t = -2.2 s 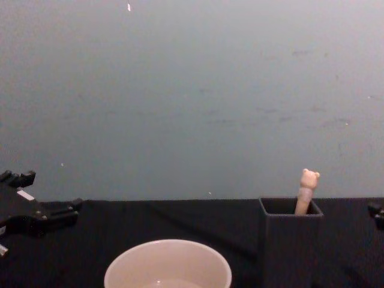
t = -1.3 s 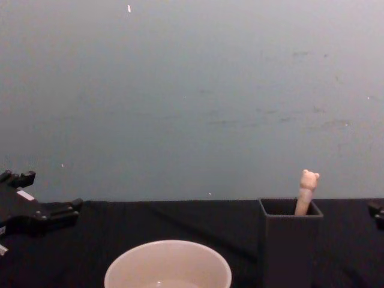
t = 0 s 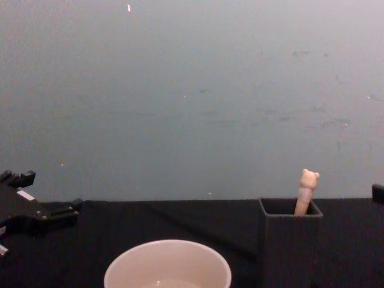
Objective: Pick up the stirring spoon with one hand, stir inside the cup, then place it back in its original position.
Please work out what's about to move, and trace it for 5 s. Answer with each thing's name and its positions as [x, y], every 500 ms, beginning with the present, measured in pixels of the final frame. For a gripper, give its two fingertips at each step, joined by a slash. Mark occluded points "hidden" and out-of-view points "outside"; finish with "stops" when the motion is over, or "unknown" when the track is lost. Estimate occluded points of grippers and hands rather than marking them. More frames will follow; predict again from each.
spoon with bear-shaped handle: [295, 234] [295, 234] [295, 234] [295, 234] [295, 234] [295, 234] [295, 234] [296, 232] [297, 226] [299, 220] [302, 193]
robot's right gripper: [378, 192]/outside [341, 193]/[379, 174] [305, 188]/[342, 176] [288, 185]/[324, 177] [284, 188]/[321, 179] [285, 188]/[321, 179] [289, 186]/[316, 180] [299, 184]/[309, 182] [301, 184]/[309, 182] [300, 181]/[308, 179] [309, 144]/[317, 144]

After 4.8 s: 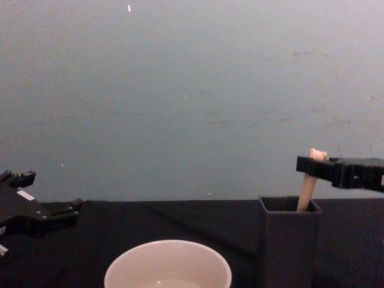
spoon with bear-shaped handle: [299, 216] [306, 158] [303, 111] [265, 129] [232, 185] [217, 227] [181, 259] [187, 248] [193, 237] [191, 248] [182, 272]
robot's right gripper: [303, 163]/[312, 162] [321, 108]/[329, 108] [322, 51]/[330, 54] [270, 68]/[278, 70] [237, 126]/[245, 125] [217, 168]/[225, 165] [178, 197]/[187, 191] [152, 192]/[162, 188] [175, 178]/[185, 174] [204, 184]/[212, 178] [177, 214]/[186, 207]

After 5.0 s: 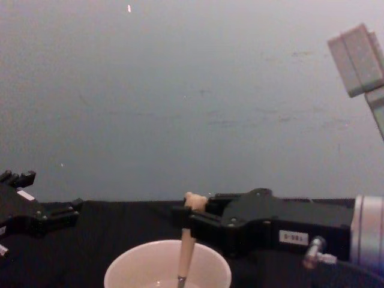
spoon with bear-shaped handle: [182, 272] [169, 262] [185, 241] [200, 236] [178, 255] [173, 249] [181, 227] [202, 238] [179, 254] [171, 242] [177, 228]
robot's right gripper: [177, 214]/[186, 207] [155, 209]/[165, 203] [173, 181]/[183, 176] [199, 180]/[208, 175] [177, 204]/[186, 198] [150, 190]/[161, 185] [174, 175]/[183, 171] [195, 183]/[204, 178] [171, 195]/[181, 190] [151, 189]/[161, 184] [180, 179]/[190, 175]

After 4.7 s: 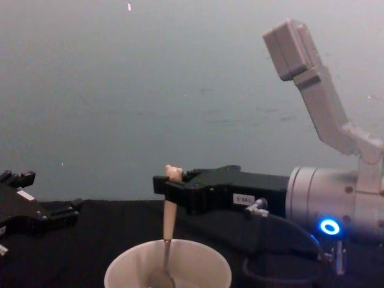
spoon with bear-shaped handle: [167, 236] [183, 222] [199, 207] [226, 154] [284, 123] [314, 132] [312, 163] [306, 193] [301, 220] [301, 225] [301, 227]
robot's right gripper: [160, 183]/[170, 179] [191, 180]/[200, 175] [199, 157]/[209, 155] [232, 97]/[241, 98] [302, 59]/[310, 61] [333, 69]/[341, 71] [320, 108]/[328, 108] [308, 144]/[316, 143] [301, 170]/[309, 168] [299, 175]/[307, 173] [299, 175]/[307, 173]

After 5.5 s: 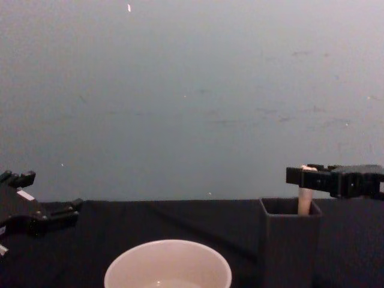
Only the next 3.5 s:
robot's right gripper: [293, 175]/[310, 172] [285, 177]/[318, 170] [284, 163]/[321, 156] [331, 109]/[379, 101] [350, 214]/outside [350, 224]/outside stops

